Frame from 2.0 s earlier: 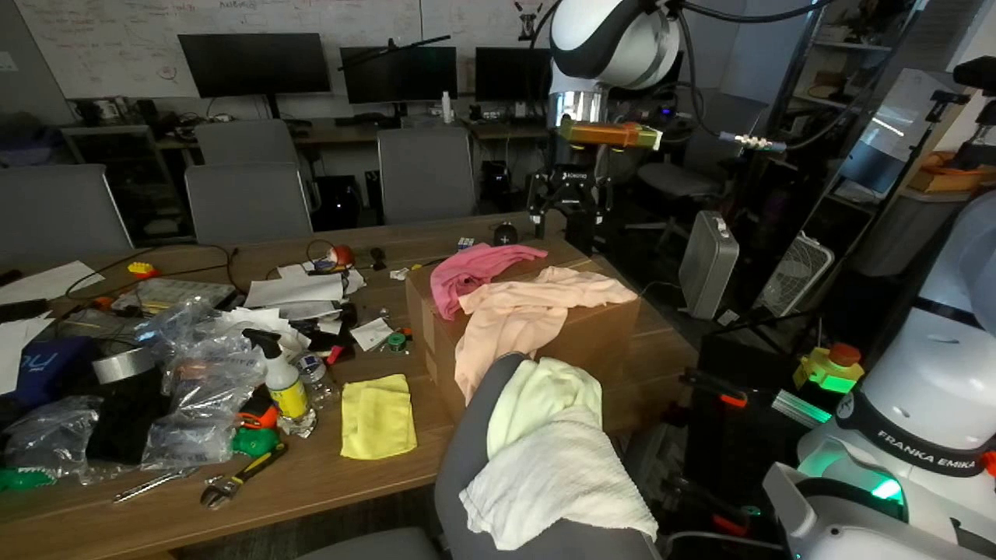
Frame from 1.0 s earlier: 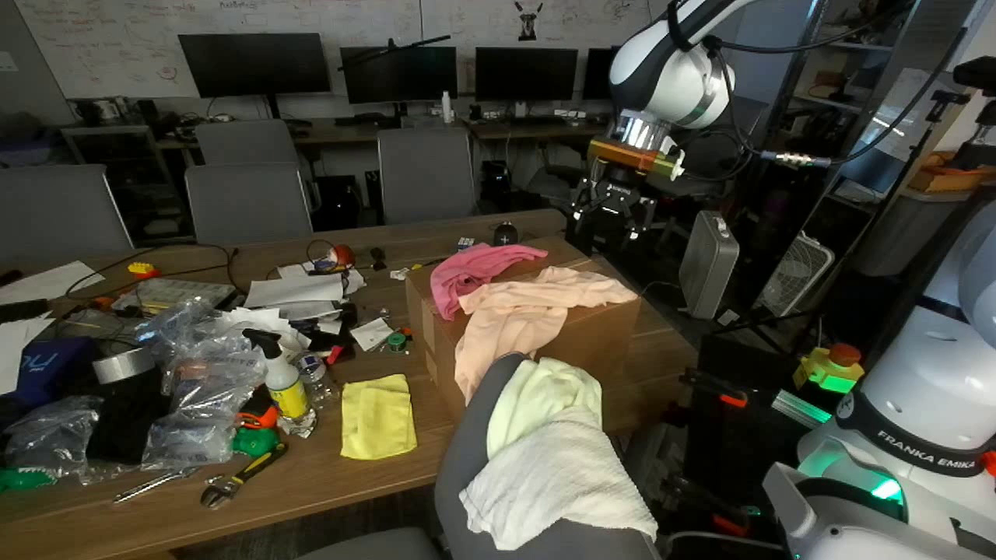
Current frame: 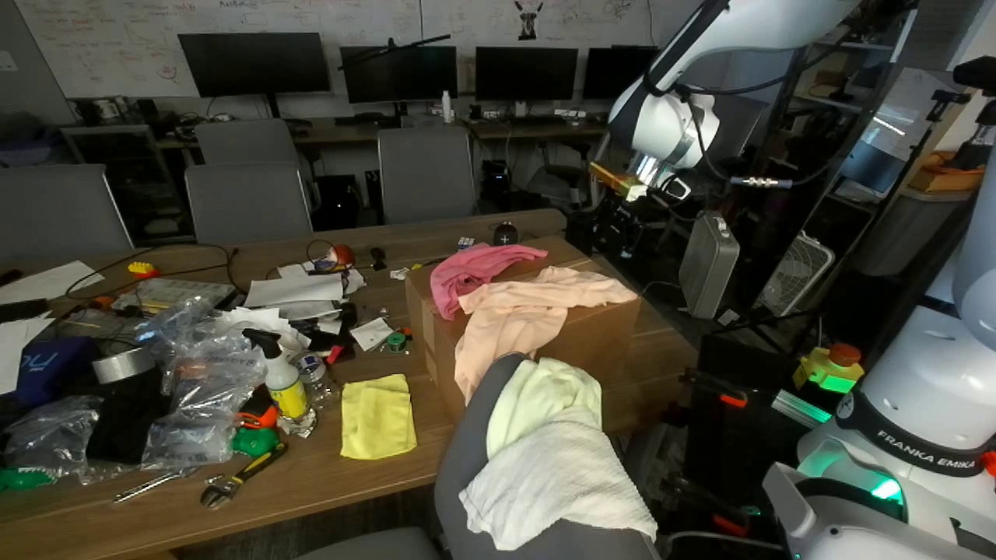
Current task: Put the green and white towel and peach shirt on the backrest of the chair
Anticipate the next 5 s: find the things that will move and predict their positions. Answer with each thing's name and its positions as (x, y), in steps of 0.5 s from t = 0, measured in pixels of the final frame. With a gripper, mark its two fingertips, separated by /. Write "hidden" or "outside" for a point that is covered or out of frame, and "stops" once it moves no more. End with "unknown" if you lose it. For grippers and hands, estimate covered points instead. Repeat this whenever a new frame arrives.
peach shirt: (526, 317) (526, 317) (526, 317) (525, 317) (523, 317) (521, 316) (524, 306) (557, 281) (619, 253) (645, 279) (672, 305)
gripper: (617, 265)/(595, 246) (601, 275)/(584, 258) (603, 304)/(587, 290) (600, 308)/(587, 298) (593, 307)/(589, 304) (581, 288)/(581, 288) (588, 243)/(588, 243) (599, 196)/(599, 196) (627, 155)/(627, 155) (668, 174)/(668, 174) (712, 217)/(712, 217)

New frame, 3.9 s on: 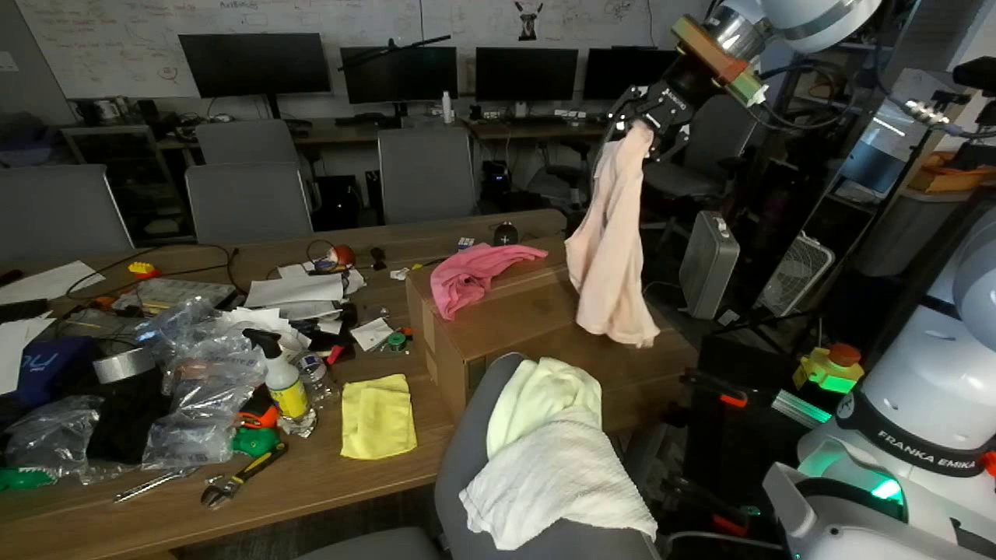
peach shirt: (612, 246) (638, 272) (665, 298) (688, 322) (662, 322) (636, 323) (610, 342) (590, 354) (573, 363) (560, 369) (525, 429)
gripper: (618, 161)/(618, 161) (657, 163)/(657, 163) (700, 209)/(700, 209) (723, 226)/(723, 226) (701, 213)/(701, 213) (659, 225)/(659, 225) (615, 255)/(615, 255) (558, 273)/(558, 273) (538, 291)/(538, 291) (513, 289)/(512, 294) (506, 268)/(492, 301)

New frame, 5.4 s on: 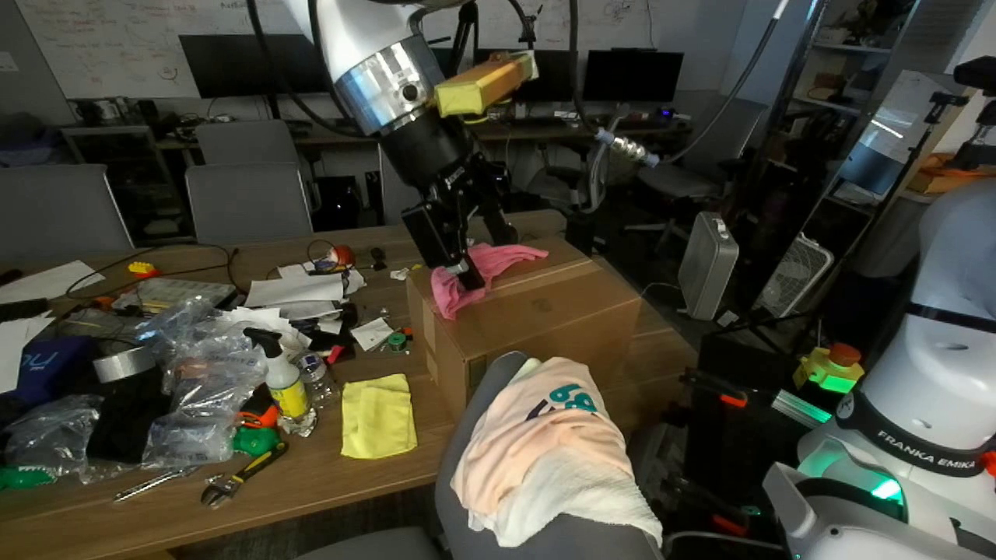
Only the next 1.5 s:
gripper: (504, 242)/(479, 284) (543, 192)/(503, 215) (609, 199)/(563, 209) (663, 243)/(615, 241)

